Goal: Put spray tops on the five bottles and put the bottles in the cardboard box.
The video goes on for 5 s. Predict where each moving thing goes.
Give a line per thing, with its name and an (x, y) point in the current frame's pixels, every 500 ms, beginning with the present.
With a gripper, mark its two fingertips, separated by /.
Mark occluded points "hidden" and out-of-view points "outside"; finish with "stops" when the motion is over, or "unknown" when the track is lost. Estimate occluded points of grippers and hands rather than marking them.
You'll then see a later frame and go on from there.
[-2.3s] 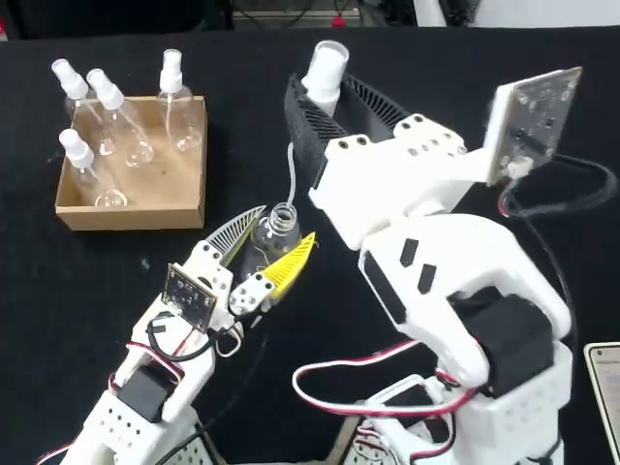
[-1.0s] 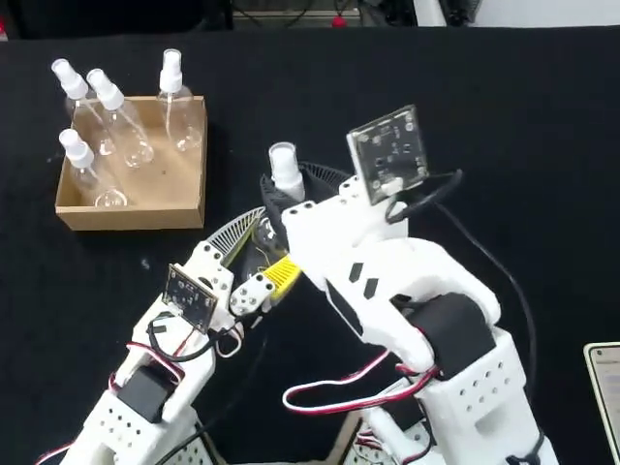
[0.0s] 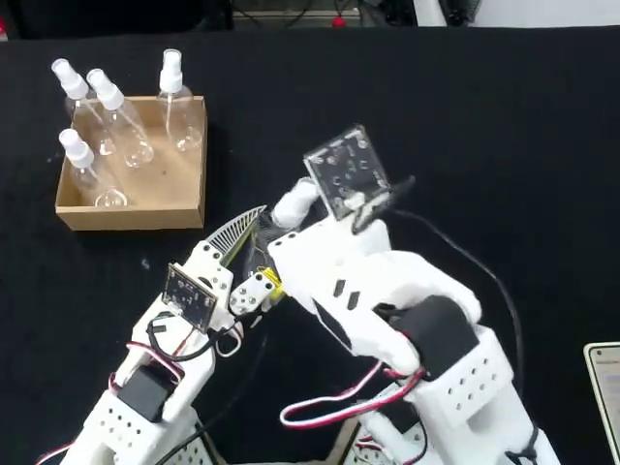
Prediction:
white spray top: (294, 205) (292, 206) (290, 208) (289, 208) (291, 207) (291, 207) (263, 190) (189, 169) (132, 132) (141, 95) (154, 93)
clear plastic bottle: (268, 246) (268, 246) (268, 246) (268, 246) (268, 246) (268, 246) (245, 231) (187, 199) (144, 158) (147, 138) (154, 141)
left gripper: (265, 206)/(315, 233) (265, 206)/(315, 233) (265, 206)/(311, 237) (266, 207)/(312, 236) (265, 207)/(314, 234) (267, 205)/(316, 233) (238, 189)/(291, 210) (165, 163)/(227, 171) (111, 125)/(178, 125) (120, 100)/(183, 100) (134, 102)/(188, 102)
right gripper: (260, 216)/(284, 201) (277, 206)/(320, 176) (306, 165)/(315, 163) (270, 192)/(280, 186) (267, 187)/(276, 180) (365, 163)/(373, 161) (377, 187)/(385, 186) (372, 208)/(379, 207) stops

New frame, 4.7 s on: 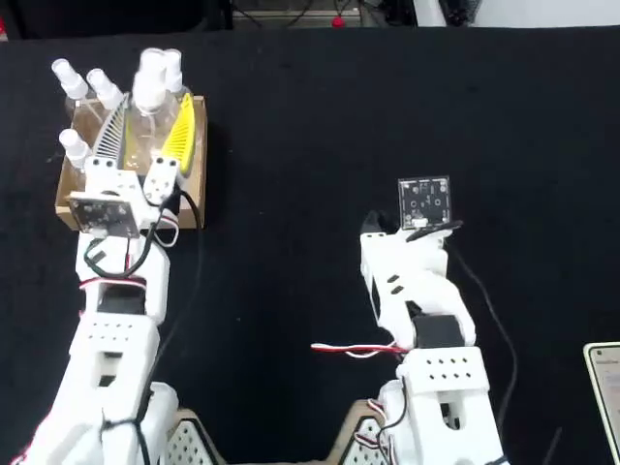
white spray top: (149, 83) (156, 100) (152, 111) (139, 112) (143, 114) (154, 120) (160, 126) (161, 130) (162, 132) (178, 136) (177, 141)
clear plastic bottle: (150, 134) (156, 145) (154, 153) (147, 155) (150, 159) (159, 163) (165, 168) (166, 171) (167, 172) (177, 174) (178, 176)
left gripper: (129, 93)/(188, 93) (137, 108)/(189, 108) (136, 121)/(183, 117) (129, 128)/(174, 119) (134, 134)/(178, 125) (143, 141)/(186, 132) (148, 147)/(191, 139) (149, 151)/(192, 143) (150, 152)/(195, 143) (156, 153)/(208, 147) (158, 153)/(213, 149)

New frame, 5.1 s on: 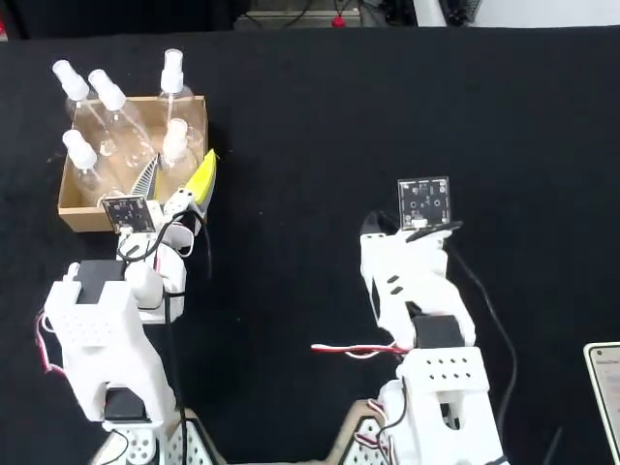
left gripper: (158, 153)/(213, 149) (154, 160)/(211, 154) (149, 164)/(208, 159) (122, 170)/(163, 167) (89, 173)/(99, 172) (83, 168)/(90, 167) (71, 157)/(79, 156) (83, 163)/(90, 163) (94, 170)/(102, 170) (118, 208)/(126, 208) (137, 245)/(146, 245)

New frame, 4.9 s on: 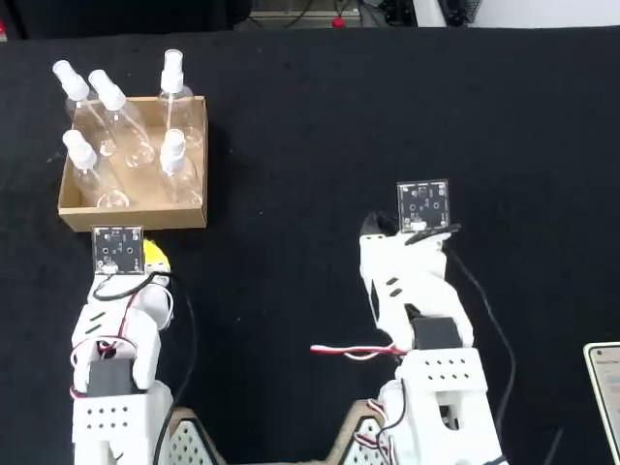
left gripper: (137, 239)/(145, 239) (139, 267)/(146, 267) (139, 267)/(146, 267) (139, 267)/(146, 267) (136, 266)/(144, 266) (135, 265)/(142, 265) (135, 265)/(142, 265) (137, 269)/(145, 269) (139, 274)/(147, 274) stops
right gripper: (371, 214)/(378, 213) (368, 220)/(375, 219) (380, 257)/(387, 256) (380, 258)/(387, 257) (382, 274)/(389, 273) (385, 298)/(392, 297) (386, 314)/(392, 313) (386, 315)/(392, 314) (386, 315)/(392, 314) (389, 315)/(396, 314) (393, 314)/(400, 313)

